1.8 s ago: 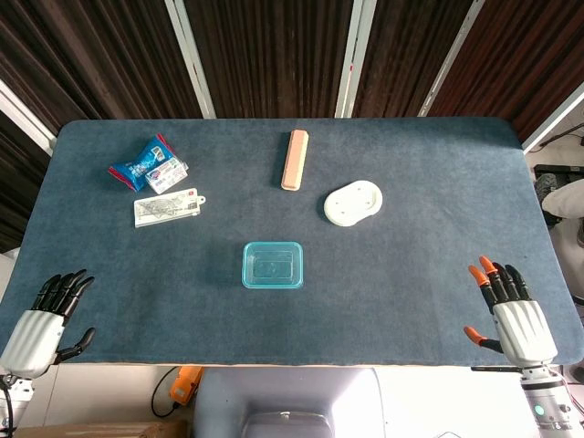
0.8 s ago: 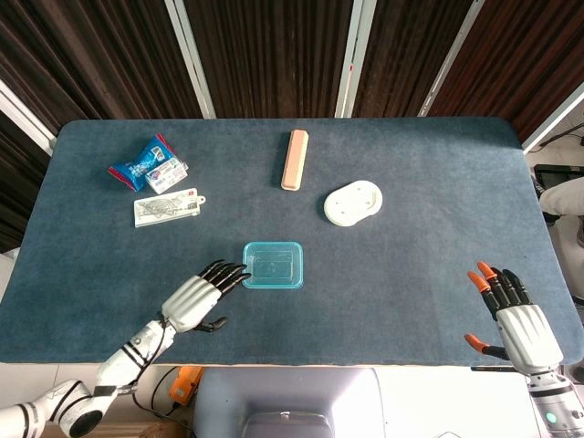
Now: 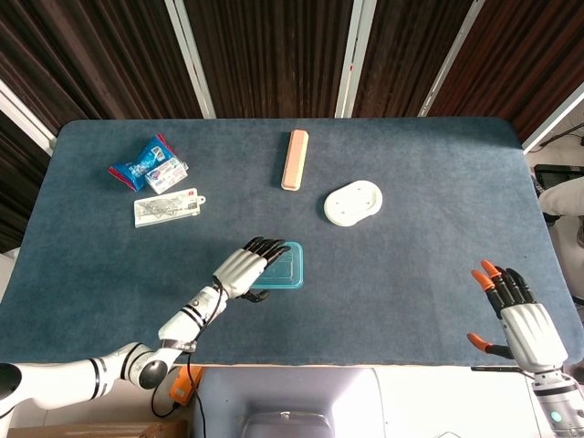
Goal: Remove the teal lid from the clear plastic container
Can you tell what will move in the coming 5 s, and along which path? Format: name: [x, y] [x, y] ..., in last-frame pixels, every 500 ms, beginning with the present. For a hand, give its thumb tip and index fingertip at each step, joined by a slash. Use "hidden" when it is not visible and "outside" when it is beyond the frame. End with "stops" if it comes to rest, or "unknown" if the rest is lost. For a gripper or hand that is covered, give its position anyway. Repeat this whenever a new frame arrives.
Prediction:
teal lid: [273, 265] [273, 262] [272, 258] [275, 264] [276, 264] [276, 262] [276, 260] [281, 278] [286, 295] [294, 306] [298, 308]
clear plastic container: [273, 266] [273, 264] [272, 262] [275, 265] [276, 265] [276, 263] [276, 262] [281, 279] [286, 296] [294, 307] [298, 309]
left robot hand: [267, 293]/[290, 248] [267, 289]/[286, 245] [265, 285]/[283, 242] [267, 290]/[286, 246] [269, 290]/[288, 246] [269, 288]/[286, 244] [267, 286]/[283, 241] [270, 304]/[289, 258] [274, 321]/[296, 275] [281, 332]/[301, 287] [284, 333]/[303, 291]
right robot hand: [468, 334]/[473, 271] [470, 336]/[474, 271] [468, 338]/[472, 274] [460, 342]/[460, 279] [461, 344]/[459, 279] [462, 345]/[460, 281] [461, 347]/[458, 283] [420, 340]/[403, 288] [377, 335]/[351, 296] [335, 339]/[316, 315] [329, 338]/[314, 317]

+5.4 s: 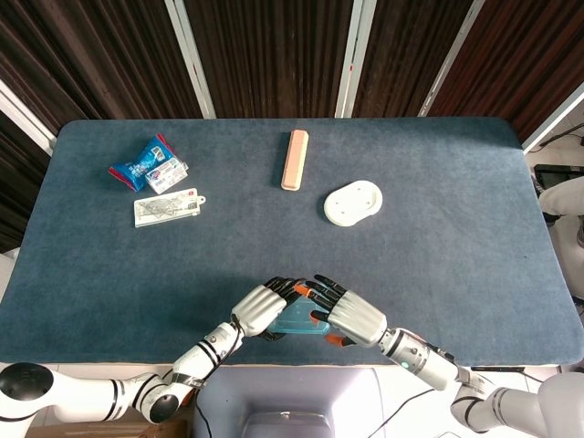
right robot hand: [326, 337]/[311, 317] [321, 339]/[308, 319] [318, 338]/[306, 318] [318, 337]/[305, 318] [318, 337]/[306, 317] [318, 336]/[306, 316] [318, 336]/[306, 314] [318, 335]/[307, 314] [318, 334]/[307, 313] [318, 332]/[307, 310] [319, 323]/[309, 305]

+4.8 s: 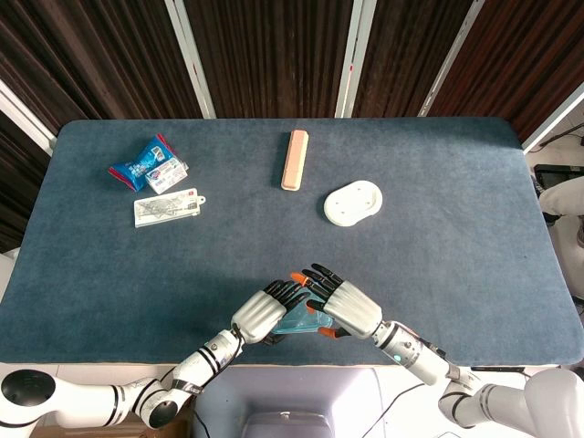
teal lid: [301, 308] [302, 307] [302, 307] [302, 307] [303, 305] [305, 304] [306, 298] [330, 276] [369, 265] [376, 275] [378, 281]
left robot hand: [284, 337]/[309, 294] [284, 339]/[308, 296] [282, 341]/[309, 296] [283, 340]/[310, 296] [284, 334]/[309, 292] [279, 327]/[304, 286] [272, 316]/[296, 275] [251, 294]/[269, 249] [234, 288]/[251, 242] [228, 286]/[244, 240] [223, 289]/[238, 241]
right robot hand: [318, 329]/[308, 308] [319, 314]/[310, 300] [317, 314]/[310, 303] [317, 314]/[310, 304] [317, 316]/[311, 305] [318, 318]/[313, 305] [324, 314]/[318, 300] [347, 290]/[344, 276] [378, 278]/[374, 264] [386, 294]/[362, 256] [397, 307]/[366, 263]

